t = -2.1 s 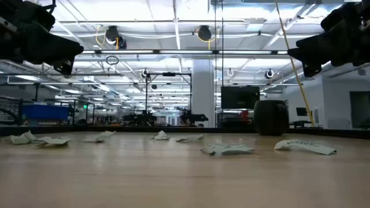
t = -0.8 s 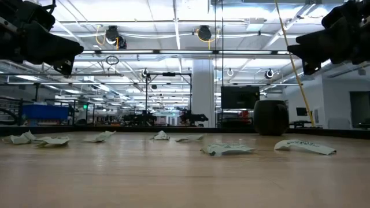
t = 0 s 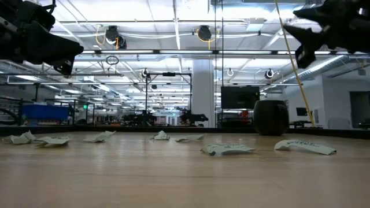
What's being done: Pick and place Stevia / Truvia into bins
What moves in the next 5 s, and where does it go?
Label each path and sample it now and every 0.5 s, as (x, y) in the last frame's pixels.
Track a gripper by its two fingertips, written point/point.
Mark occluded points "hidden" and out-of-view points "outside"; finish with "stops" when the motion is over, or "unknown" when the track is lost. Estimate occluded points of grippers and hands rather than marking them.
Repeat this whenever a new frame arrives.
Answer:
pale green sweetener packet: (305, 147) (305, 147) (305, 147) (305, 147) (306, 148) (303, 138) (300, 79) (350, 13) hidden hidden hidden
robot's right gripper: (293, 12)/(285, 23) (272, 69)/(267, 76) (282, 109)/(280, 118) (277, 127)/(275, 135) (278, 136)/(277, 139) (270, 129)/(270, 129) (273, 48)/(273, 48) outside outside outside outside

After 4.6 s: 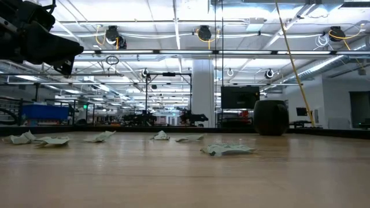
robot's right gripper: outside outside outside outside (283, 55)/(277, 58) (242, 89)/(232, 85) (242, 142)/(230, 130) (239, 142)/(235, 137) (230, 132)/(230, 132) (229, 99)/(228, 99) (235, 114)/(229, 111)

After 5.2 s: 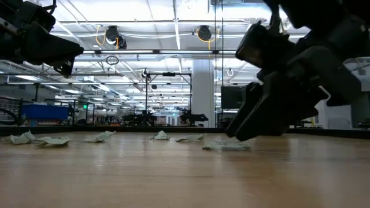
pale green sweetener packet: (227, 146) (225, 144) (224, 120) (267, 63) hidden hidden hidden hidden hidden hidden hidden
robot's right gripper: (233, 125)/(227, 123) (233, 134)/(228, 131) (230, 118)/(229, 118) (266, 66)/(266, 66) outside outside outside outside outside outside outside

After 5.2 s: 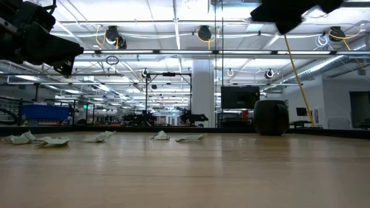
pale green sweetener packet: (191, 138) (191, 138) (191, 138) (191, 138) (192, 135) (197, 100) (244, 29) hidden hidden hidden hidden
robot's right gripper: (255, 10)/(247, 18) (209, 95)/(207, 91) (203, 124)/(201, 117) (208, 128)/(206, 122) (210, 126)/(210, 126) (208, 97)/(208, 97) (257, 29)/(257, 29) outside outside outside outside

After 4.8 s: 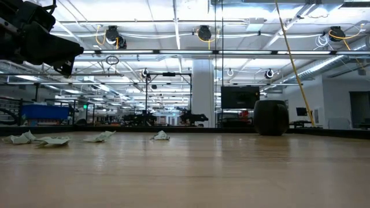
robot's left gripper: (82, 50)/(78, 47) (82, 50)/(78, 47) (82, 50)/(78, 47) (82, 47)/(79, 44) (83, 36)/(79, 33) (86, 24)/(83, 19) (98, 51)/(97, 47) (117, 58)/(117, 54) (156, 80)/(156, 77) (163, 117)/(169, 110) (155, 132)/(162, 127)
robot's right gripper: outside outside (338, 9)/(335, 13) (239, 33)/(239, 33) (253, 36)/(253, 36) (277, 26)/(277, 26) (285, 28)/(285, 28) (289, 30)/(289, 30) stops

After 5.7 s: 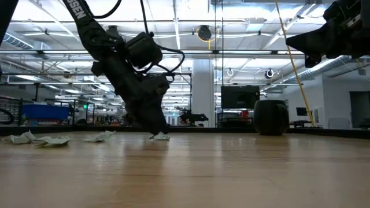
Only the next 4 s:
crumpled sweetener packet: (161, 136) (161, 133) (147, 111) (102, 60) hidden hidden hidden hidden hidden
robot's left gripper: (162, 135)/(166, 131) (165, 131)/(166, 130) (160, 109)/(160, 108) (101, 44)/(101, 44) outside outside outside outside (41, 99)/(10, 69)
robot's right gripper: (289, 32)/(289, 32) (289, 32)/(289, 32) (289, 32)/(289, 32) (288, 41)/(288, 41) (287, 49)/(287, 49) stops

